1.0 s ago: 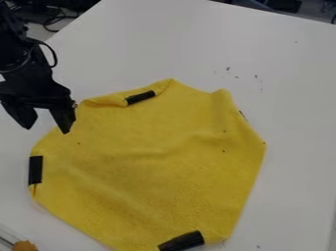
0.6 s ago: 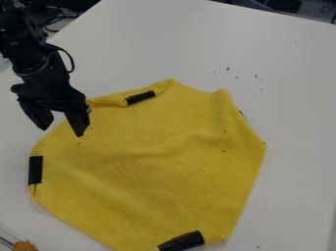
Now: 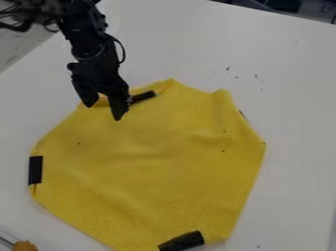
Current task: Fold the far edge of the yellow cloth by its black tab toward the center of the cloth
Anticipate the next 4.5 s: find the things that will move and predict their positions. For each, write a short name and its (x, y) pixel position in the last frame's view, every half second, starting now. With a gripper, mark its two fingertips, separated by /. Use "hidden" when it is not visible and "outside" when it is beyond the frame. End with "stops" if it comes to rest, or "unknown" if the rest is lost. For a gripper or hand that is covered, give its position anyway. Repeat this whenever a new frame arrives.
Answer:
yellow cloth with black tabs: (151, 164) (151, 164) (151, 164) (151, 164) (151, 164) (147, 160) (146, 164) (148, 176) (148, 179) (148, 180)
black robot gripper: (89, 108)/(118, 121) (115, 87)/(139, 100) (124, 92)/(140, 100) (132, 97)/(141, 101) (135, 98)/(140, 102) (126, 84)/(131, 87) (122, 96)/(127, 99) (122, 134)/(128, 136) (123, 161)/(131, 163) (119, 168)/(131, 171)

